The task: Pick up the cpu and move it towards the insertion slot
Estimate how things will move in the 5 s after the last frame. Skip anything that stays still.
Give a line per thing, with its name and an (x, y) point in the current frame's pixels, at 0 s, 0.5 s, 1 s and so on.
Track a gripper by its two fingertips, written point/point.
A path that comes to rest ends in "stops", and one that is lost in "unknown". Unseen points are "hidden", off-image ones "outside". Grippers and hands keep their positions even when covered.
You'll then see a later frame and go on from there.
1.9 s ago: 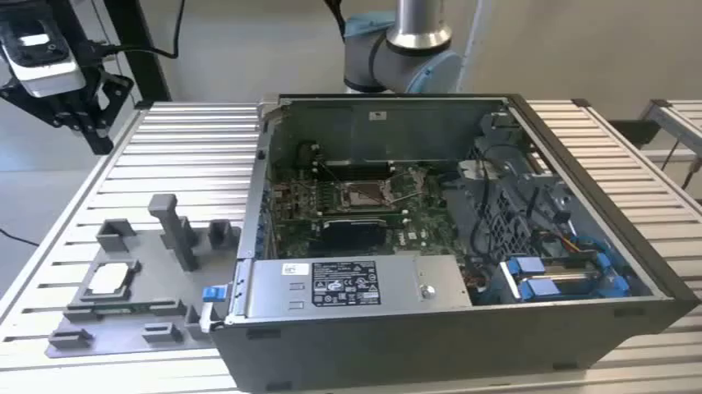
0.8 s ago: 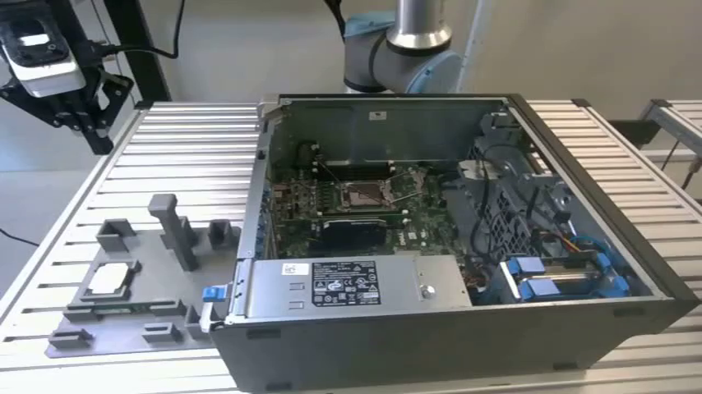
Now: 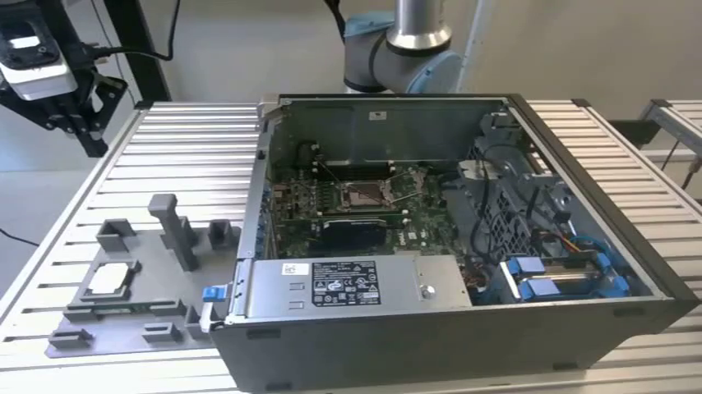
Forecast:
gripper: (93, 148)/(93, 148) (84, 156)/(84, 156) (74, 162)/(74, 162) (67, 167)/(67, 167) (63, 171)/(63, 171) (62, 175)/(62, 175) (61, 176)/(61, 176) (61, 177)/(61, 177) (97, 169)/(14, 168) stops

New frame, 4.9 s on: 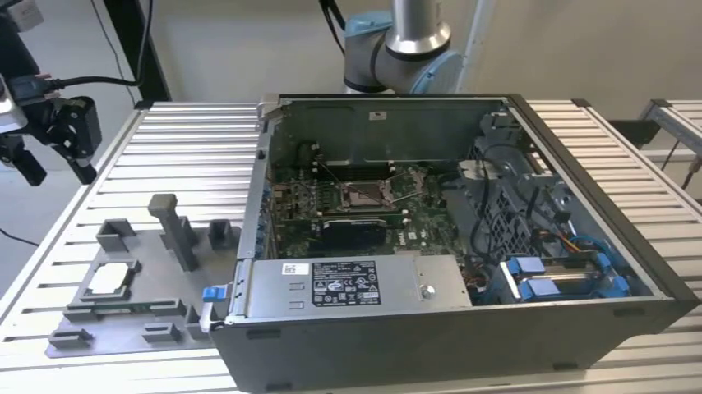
gripper: (97, 169)/(14, 168) (97, 169)/(14, 168) (98, 172)/(16, 172) (100, 175)/(19, 175) (102, 178)/(21, 178) (103, 181)/(23, 181) (104, 184)/(25, 183) (106, 189)/(27, 189) (107, 194)/(30, 194) (109, 199)/(32, 199) (111, 203)/(34, 203)

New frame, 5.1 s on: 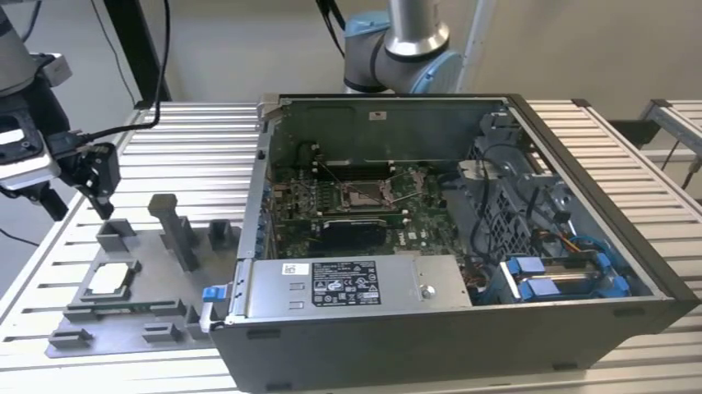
gripper: (111, 204)/(35, 204) (113, 208)/(38, 209) (113, 212)/(39, 213) (115, 216)/(41, 217) (116, 219)/(43, 220) (117, 222)/(45, 223) (118, 225)/(47, 226) (119, 228)/(49, 229) (119, 230)/(49, 232) (121, 234)/(52, 236) (123, 238)/(54, 239)

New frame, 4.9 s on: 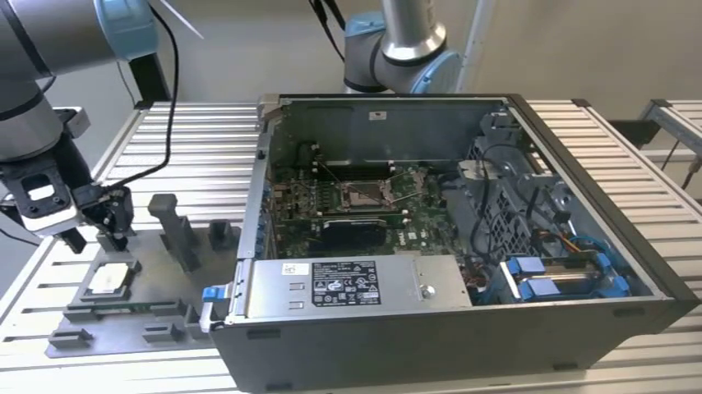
gripper: (122, 237)/(54, 239) (124, 240)/(55, 241) (122, 246)/(54, 248) (122, 253)/(53, 255) (124, 257)/(57, 259) (125, 260)/(58, 262) (126, 263)/(59, 265) (126, 265)/(60, 266) stops

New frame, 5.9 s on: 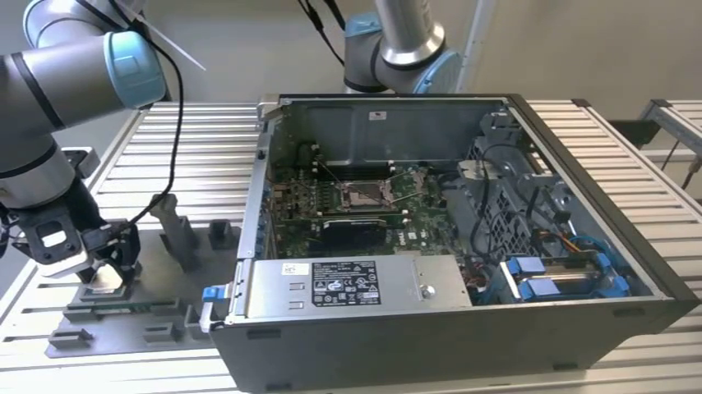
silver square CPU: (109, 278) (107, 276) (105, 275) (103, 273) (98, 267) (92, 261) (86, 254) (80, 246) (74, 239) (68, 232) (61, 224)
gripper: (127, 269)/(62, 270) (99, 274)/(99, 274) (99, 274)/(99, 274) (96, 271)/(96, 271) (92, 265)/(92, 265) (87, 258)/(87, 258) (83, 251)/(83, 251) (79, 245)/(79, 245) (73, 237)/(73, 237) (67, 228)/(67, 228) (61, 219)/(61, 219)

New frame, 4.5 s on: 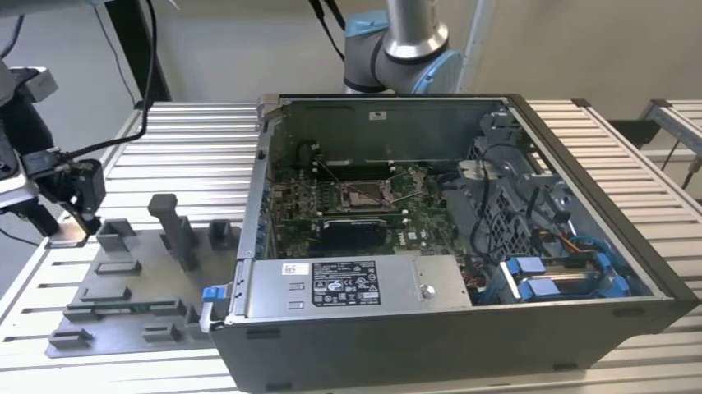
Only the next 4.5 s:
silver square CPU: (68, 232) (61, 224) (54, 215) (47, 207) (39, 197) (33, 190) (27, 184) (34, 184) (47, 184) (67, 183)
gripper: (67, 228)/(67, 228) (61, 219)/(61, 219) (55, 211)/(55, 211) (49, 202)/(49, 202) (43, 193)/(43, 193) (36, 183)/(36, 183) (33, 179)/(33, 179) (37, 179)/(37, 179) (55, 179)/(55, 179) (73, 179)/(73, 179)

